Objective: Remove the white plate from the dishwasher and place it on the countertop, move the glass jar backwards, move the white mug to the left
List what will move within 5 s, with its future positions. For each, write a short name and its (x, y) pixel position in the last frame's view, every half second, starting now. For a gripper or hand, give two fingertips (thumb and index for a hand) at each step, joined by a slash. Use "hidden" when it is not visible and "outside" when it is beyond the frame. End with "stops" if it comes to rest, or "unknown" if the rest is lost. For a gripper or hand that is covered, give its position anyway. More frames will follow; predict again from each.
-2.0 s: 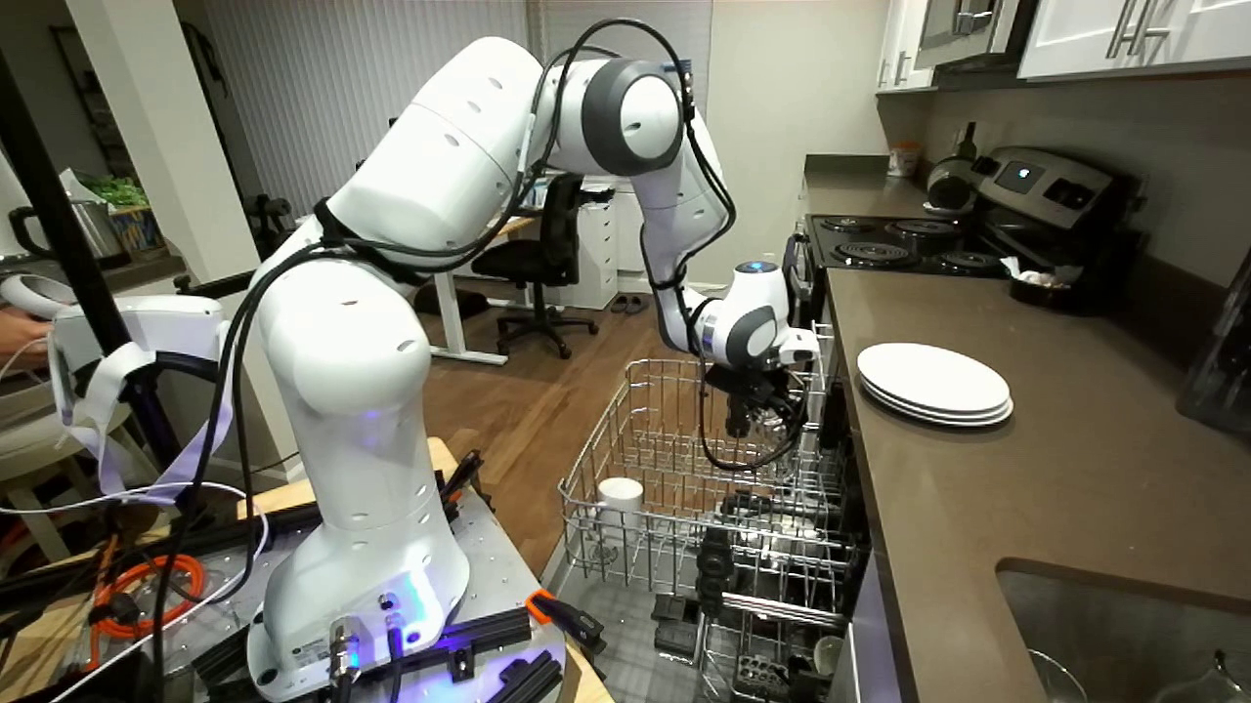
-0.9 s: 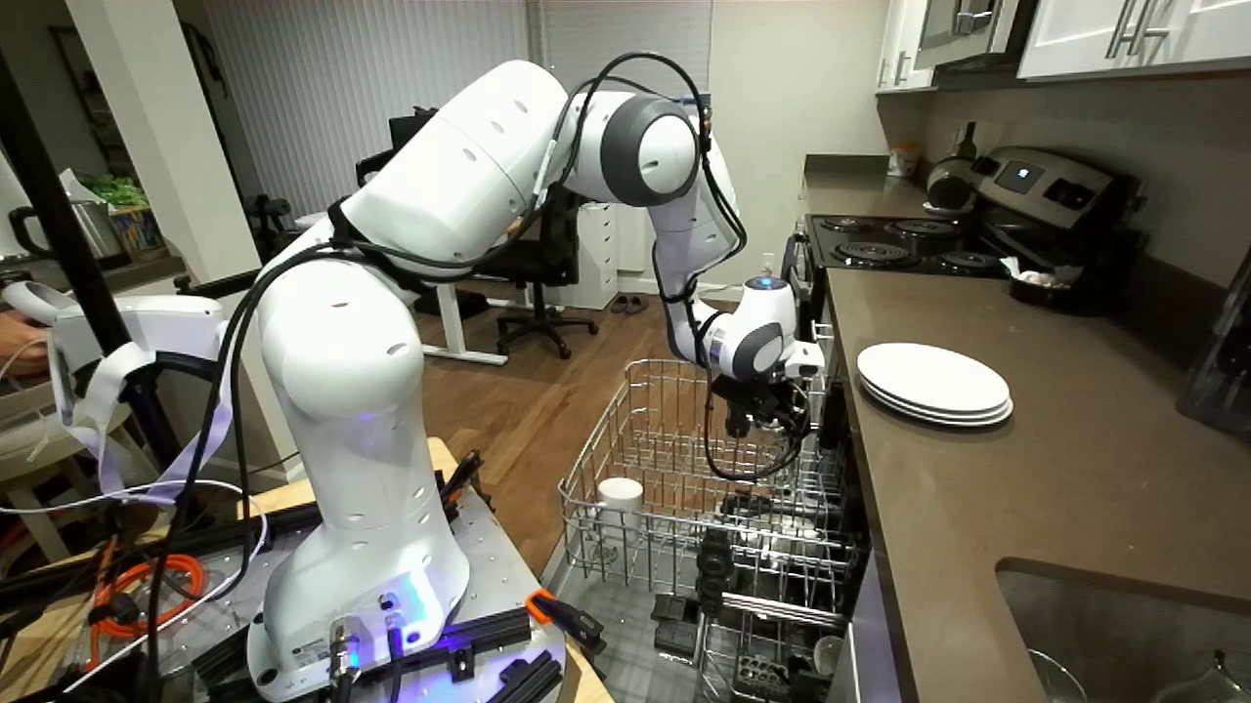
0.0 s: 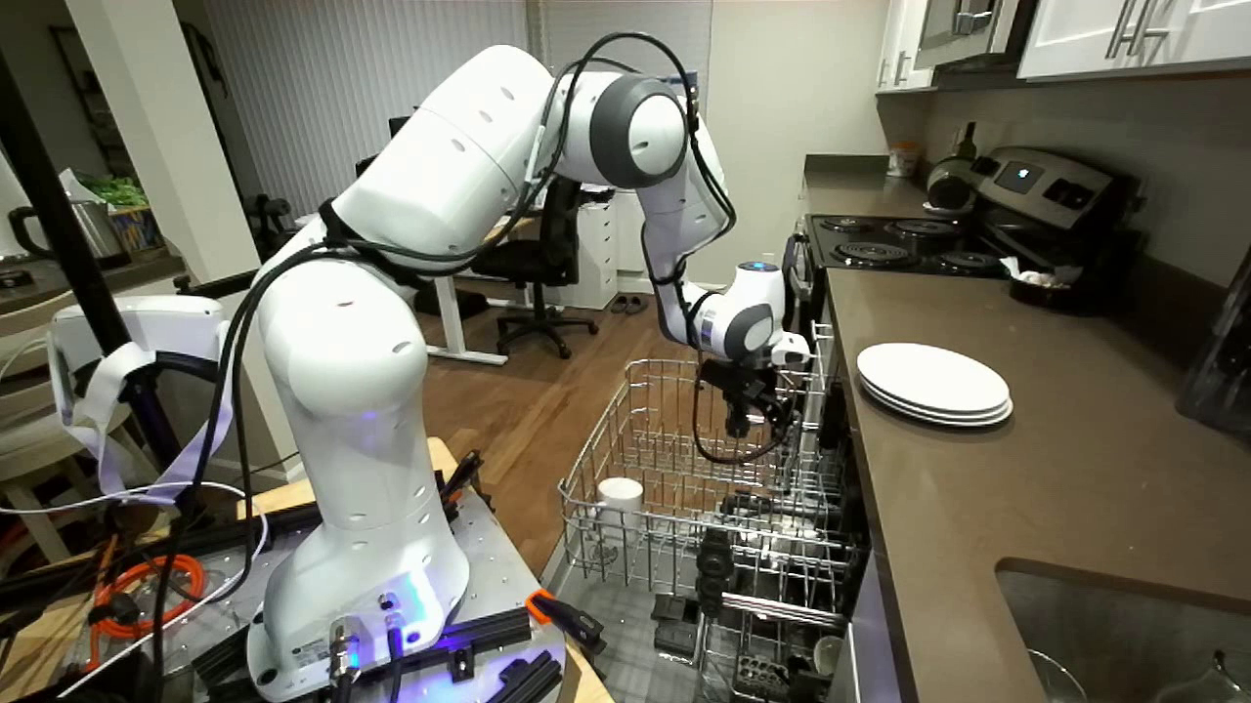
gripper: (773, 440)/(739, 422) (732, 415)/(697, 401) (676, 415)/(643, 403) (669, 450)/(638, 433) (662, 475)/(633, 452) (659, 480)/(631, 455) (650, 478)/(621, 454) (649, 486)/(620, 464) (642, 491)/(613, 468) (621, 499)/(596, 478) (610, 500)/(597, 487)

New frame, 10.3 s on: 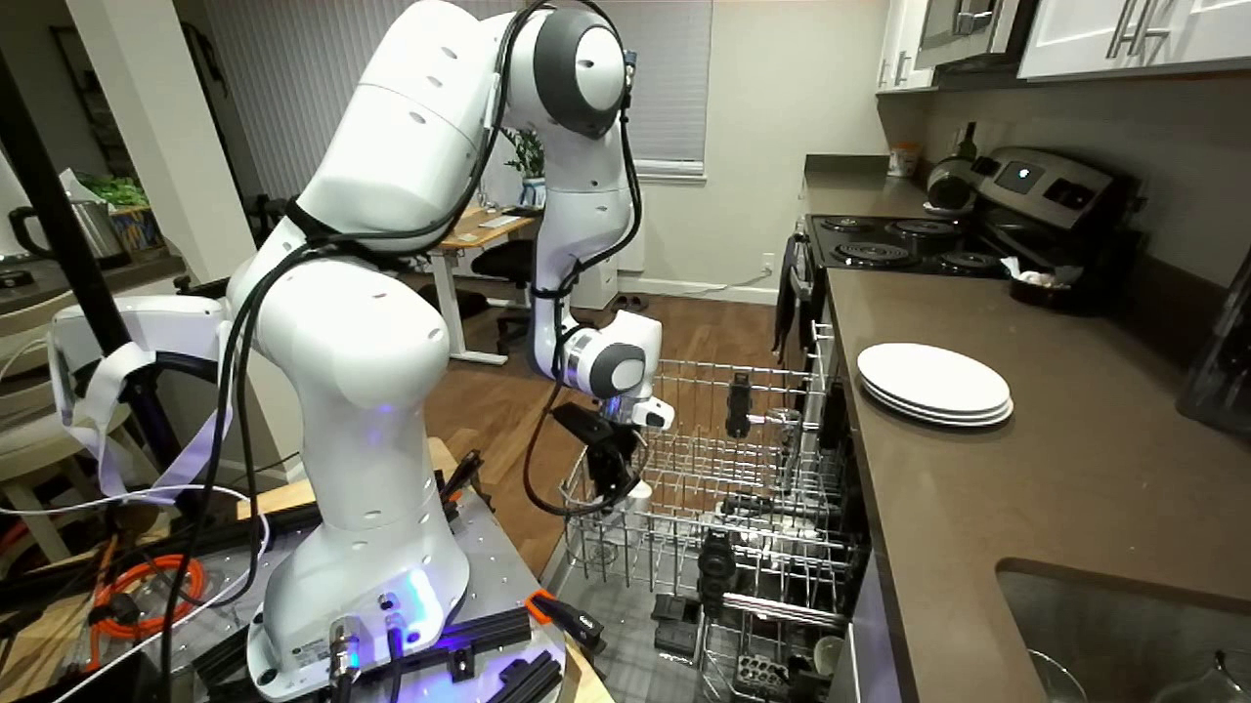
white mug: (623, 512) (623, 504) (627, 489) (634, 474) (644, 464) (654, 457) (669, 443) (699, 417) (722, 403) (739, 401) (746, 401)
gripper: (605, 513)/(600, 508) (604, 508)/(599, 503) (610, 492)/(605, 488) (618, 474)/(612, 471) (640, 459)/(634, 456) (644, 455)/(638, 452) (653, 449)/(646, 447) (688, 419)/(680, 417) (715, 410)/(708, 408) (731, 410)/(724, 408) (737, 406)/(730, 404)

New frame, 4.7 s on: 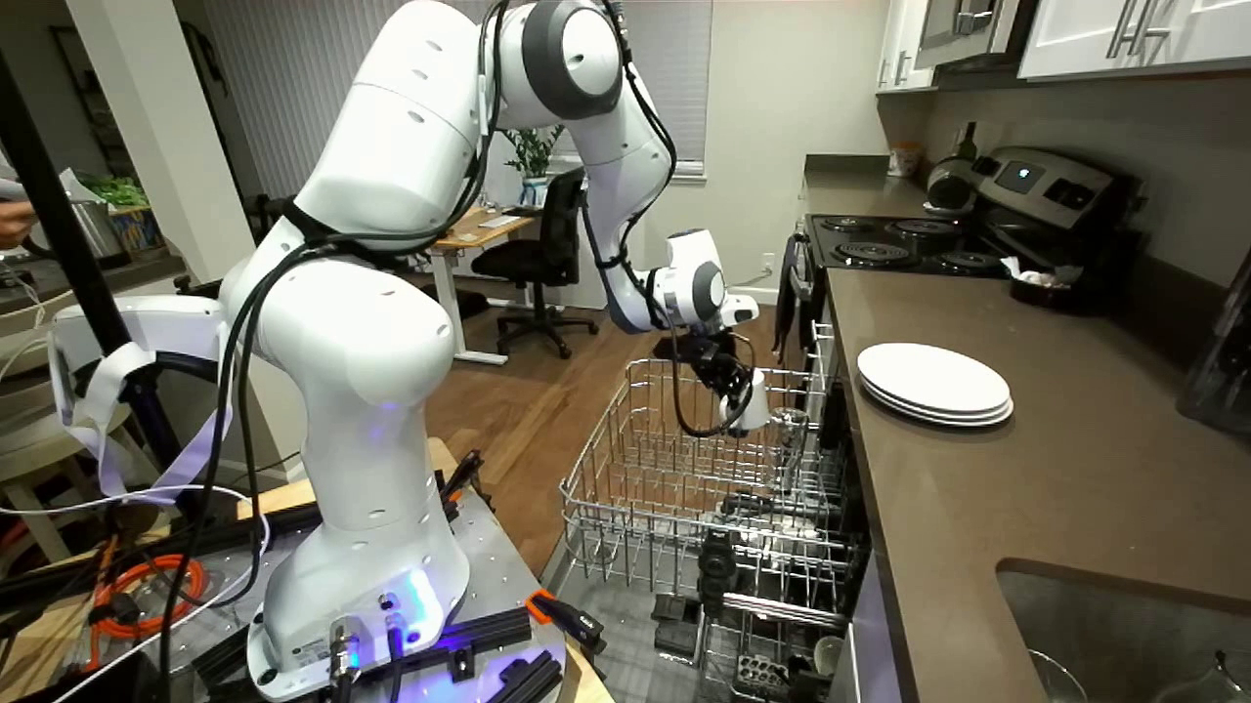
white mug: (745, 400) (747, 402) (749, 405) (749, 413) (749, 421) (748, 427) (747, 433) (747, 439) stops
human hand: (14, 201)/(37, 211) (17, 222)/(46, 233) (20, 237)/(52, 249) (21, 242)/(56, 256) (23, 248)/(59, 263) (24, 252)/(62, 268) (26, 256)/(65, 271) (27, 259)/(68, 275) (20, 240)/(53, 250) outside outside
gripper: (734, 408)/(727, 407) (738, 406)/(732, 405) (739, 418)/(732, 415) (742, 425)/(736, 422) (742, 428)/(735, 425) (741, 434)/(735, 431) (741, 439)/(735, 437) (741, 444)/(735, 441) (750, 444)/(731, 436) (755, 429)/(722, 416) (718, 416)/(685, 404)

